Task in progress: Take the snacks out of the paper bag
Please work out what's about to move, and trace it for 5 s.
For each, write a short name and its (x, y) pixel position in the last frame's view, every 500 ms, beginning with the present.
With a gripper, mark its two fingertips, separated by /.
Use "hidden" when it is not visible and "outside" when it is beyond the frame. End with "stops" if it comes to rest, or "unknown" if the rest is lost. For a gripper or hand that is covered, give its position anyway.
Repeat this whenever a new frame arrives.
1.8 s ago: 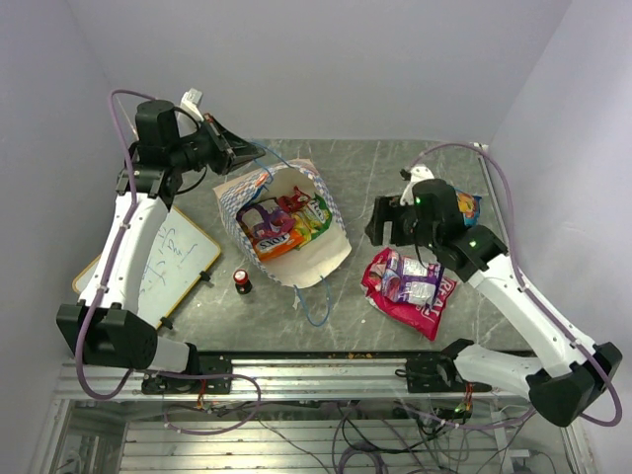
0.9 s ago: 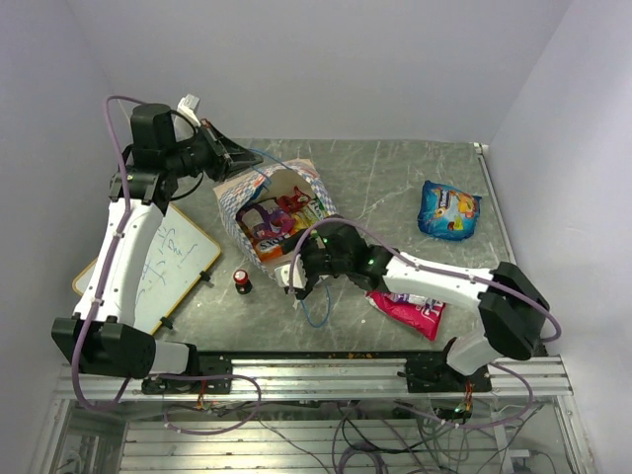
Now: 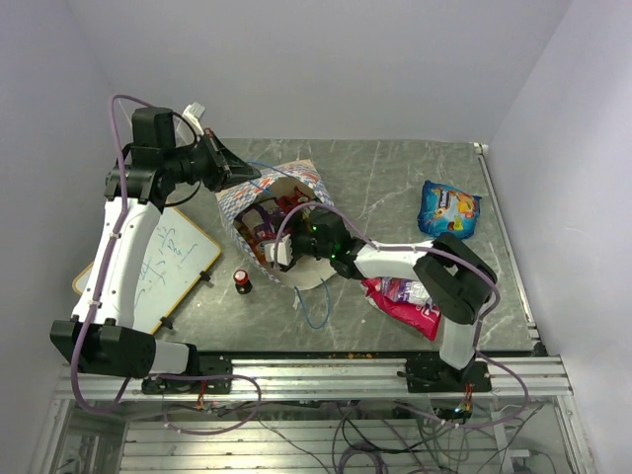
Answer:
purple snack packet: (266, 220) (266, 220) (266, 220) (265, 223) (264, 225) (265, 226) (286, 223) (373, 229) (428, 259) (429, 271) (415, 279)
robot's left gripper: (259, 172)/(259, 172) (260, 176)/(260, 176) (261, 177)/(261, 177) (260, 179)/(260, 179) (261, 178)/(261, 178) (260, 178)/(260, 178) (257, 160)/(257, 160) (254, 153)/(254, 153) (250, 157)/(250, 157) (248, 167)/(248, 167) (250, 167)/(250, 167)
robot's right gripper: (275, 244)/(272, 221) (269, 241)/(267, 218) (267, 253)/(264, 226) (258, 234)/(259, 209) (258, 228)/(257, 215) (264, 226)/(264, 222) (289, 228)/(291, 224) (391, 218)/(396, 217) (444, 241)/(449, 241) (437, 260)/(441, 260) (417, 263)/(421, 262)

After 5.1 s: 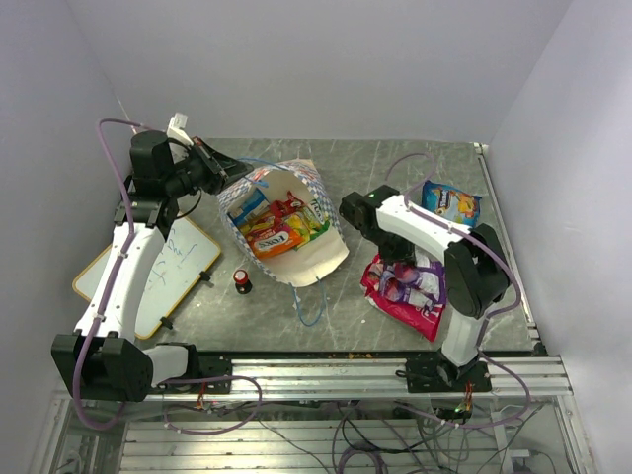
orange Fox's candy bag: (273, 232) (273, 235) (273, 236) (273, 236) (273, 236) (271, 234) (271, 227) (269, 224) (264, 234) (284, 245) (345, 237)
robot's right gripper: (405, 265)/(415, 264) (373, 264)/(401, 270) (380, 236)/(413, 236) (296, 280)/(302, 239) (290, 277)/(284, 248) (271, 258)/(268, 236) (265, 244)/(265, 226) (265, 229)/(266, 226) (265, 226)/(266, 225) (293, 238)/(293, 237) (358, 255)/(359, 254)

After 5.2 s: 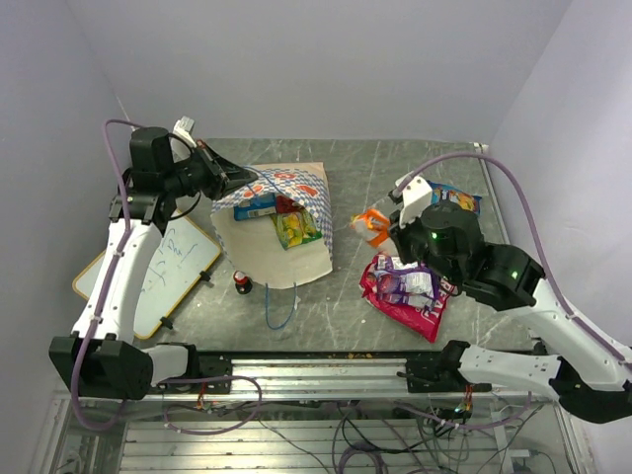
orange Fox's candy bag: (376, 230) hidden hidden hidden hidden (447, 204) stops
robot's left gripper: (256, 175)/(256, 175) (253, 172)/(253, 172) (253, 166)/(253, 166) (257, 171)/(257, 171) (264, 177)/(264, 177) (269, 180)/(269, 180) stops
robot's right gripper: (388, 230)/(389, 229) (433, 187)/(434, 186) (432, 174)/(433, 174) (462, 185)/(462, 185) (439, 199)/(440, 199) (435, 198)/(436, 198) (420, 180)/(445, 177) (345, 232)/(377, 218) (316, 250)/(341, 220) (268, 308)/(272, 271) (265, 259)/(274, 238)

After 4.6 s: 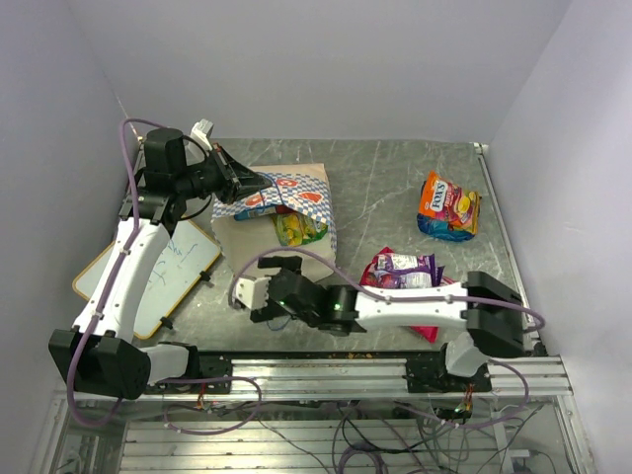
checkered paper bag: (275, 225) (275, 225) (274, 222) (279, 213) (279, 215) (280, 217) stops
green Fox's candy bag: (300, 226) (300, 226) (300, 224) (306, 216) (304, 226) (288, 249) (301, 239) (402, 231) hidden hidden (456, 207)
robot's left gripper: (271, 182)/(271, 182) (272, 178)/(272, 178) (278, 162)/(278, 162) (284, 152)/(284, 152) (284, 151)/(284, 151) (280, 154)/(280, 154) (278, 161)/(278, 161) (276, 170)/(276, 170) stops
robot's right gripper: (268, 291)/(274, 257) (264, 253)/(273, 235) (275, 246)/(289, 225) (287, 231)/(292, 225) (282, 230)/(285, 226) (285, 251)/(288, 246) (307, 236)/(311, 232) (407, 224)/(412, 223) (437, 240)/(444, 240) (421, 232)/(426, 230) (449, 194)/(454, 193)

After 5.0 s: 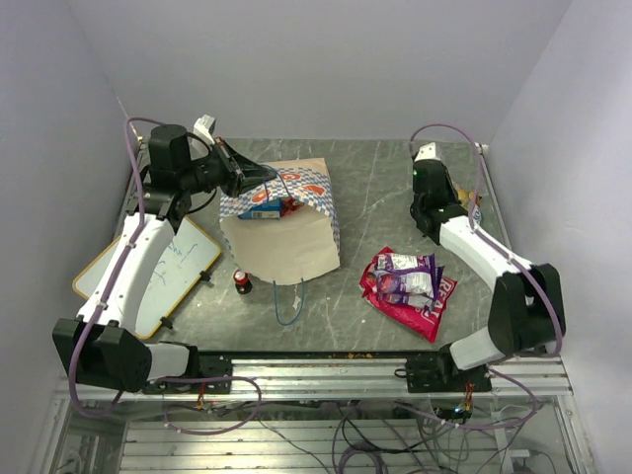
robot's right gripper: (450, 193)/(454, 192) (442, 190)/(446, 188) (433, 194)/(437, 193) (421, 163)/(454, 158) (323, 264)/(350, 243) (279, 298)/(288, 270) (263, 239)/(271, 215) (258, 220)/(265, 196) (259, 214)/(261, 205) (261, 217)/(261, 214) (259, 241)/(259, 240)

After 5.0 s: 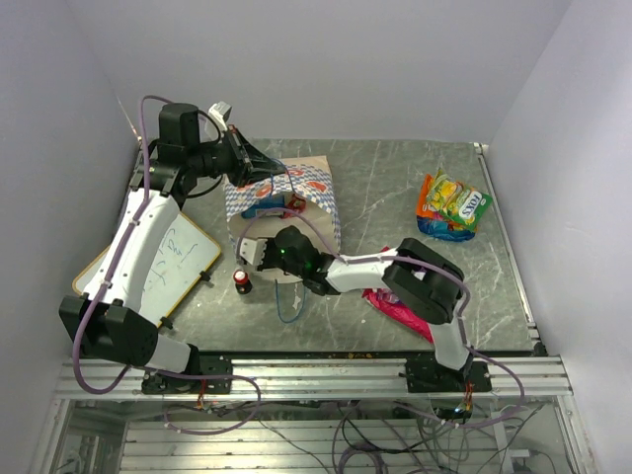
checkered paper bag: (283, 218) (281, 217) (282, 214) (286, 211) (294, 207) (299, 206) (299, 208) (299, 208) (296, 215) (294, 221) (294, 222)
small blue snack bar: (263, 206) (265, 204) (272, 197) (277, 193) hidden (282, 235) (324, 243) (385, 243) (411, 260) (421, 270) (419, 266)
small red snack packet: (294, 205) (295, 206) (297, 205) (301, 204) (307, 200) (306, 208) (304, 211) (304, 211) (304, 215) stops
robot's right gripper: (259, 241)/(259, 240) (257, 234)/(262, 216) (260, 209)/(266, 193) (268, 198)/(269, 195) (270, 211)/(271, 209) (283, 239)/(284, 237) (317, 253)/(318, 251) (385, 249)/(387, 248) (412, 256)/(414, 256) (405, 258)/(419, 261) (369, 233)/(392, 221)

